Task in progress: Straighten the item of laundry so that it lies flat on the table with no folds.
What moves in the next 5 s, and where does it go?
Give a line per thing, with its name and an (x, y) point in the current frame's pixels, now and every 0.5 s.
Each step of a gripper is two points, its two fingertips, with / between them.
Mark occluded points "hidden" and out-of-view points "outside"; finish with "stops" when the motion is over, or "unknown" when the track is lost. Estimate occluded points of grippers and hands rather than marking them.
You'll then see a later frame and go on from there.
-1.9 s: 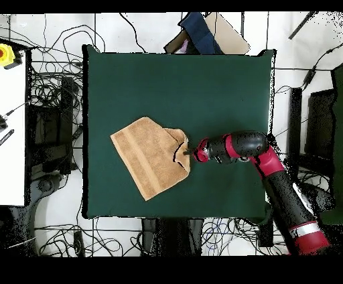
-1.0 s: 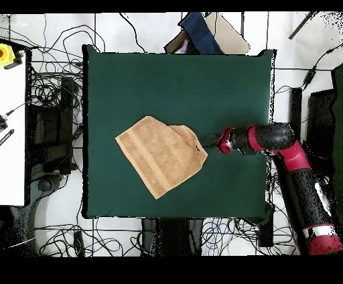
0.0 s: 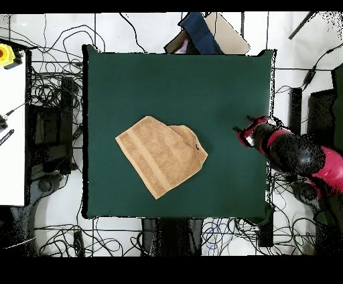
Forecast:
gripper: (237, 126)/(245, 118) (205, 128)/(214, 121) (168, 134)/(177, 128) (173, 135)/(182, 130) (188, 142)/(197, 139) (185, 148)/(194, 145) (178, 154)/(186, 150) (173, 164)/(182, 160) (167, 170)/(176, 166) (164, 172)/(172, 168) (169, 162)/(178, 159)

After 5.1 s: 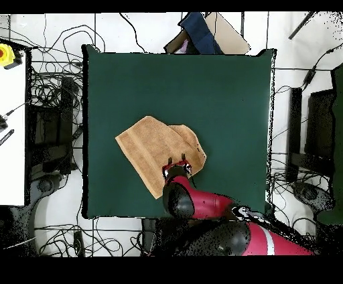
gripper: (171, 158)/(180, 155) (179, 145)/(188, 143) (182, 152)/(190, 150) (199, 169)/(208, 167) (209, 172)/(218, 170) (199, 174)/(208, 173) (186, 165)/(196, 163) (181, 146)/(191, 145) (183, 149)/(192, 149) (187, 155)/(196, 154) (187, 155)/(196, 153)

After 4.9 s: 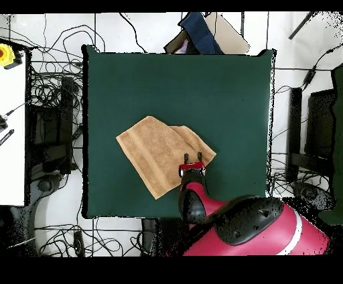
tan towel: (163, 155) (167, 155) (182, 157) (195, 159) stops
gripper: (187, 155)/(196, 153) (192, 156)/(201, 155) (217, 162)/(226, 161) (230, 162)/(239, 161) (225, 180)/(234, 178) (199, 187)/(209, 185) (182, 164)/(192, 162) (168, 171)/(177, 168) (164, 179)/(173, 176) (166, 182)/(175, 180) (174, 182)/(182, 180)

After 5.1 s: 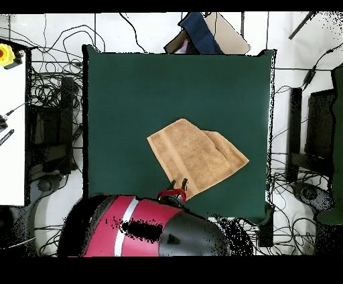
tan towel: (195, 159) (195, 159) (195, 159) (193, 159) (192, 159) (188, 161) (167, 170) (147, 181) (144, 181) (141, 182) (136, 182)
gripper: (175, 181)/(183, 180) (179, 182)/(187, 180) (179, 184)/(187, 182) (179, 183)/(179, 183) (177, 182)/(177, 182) (169, 182)/(169, 182) (138, 189)/(138, 189) (115, 199)/(115, 199) (112, 197)/(112, 197) (110, 197)/(110, 197) (105, 195)/(105, 195)

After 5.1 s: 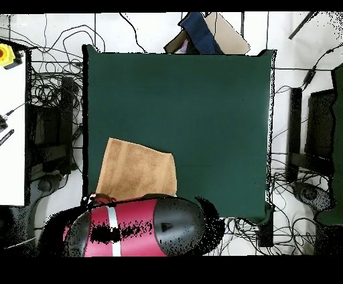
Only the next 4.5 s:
gripper: (103, 195)/(103, 195) (98, 195)/(98, 195) (94, 194)/(95, 195) (97, 199)/(105, 203) (113, 199)/(122, 203) (148, 173)/(157, 177) (154, 175)/(162, 179) (152, 178)/(160, 181) (159, 174)/(167, 177) (159, 175)/(168, 177)

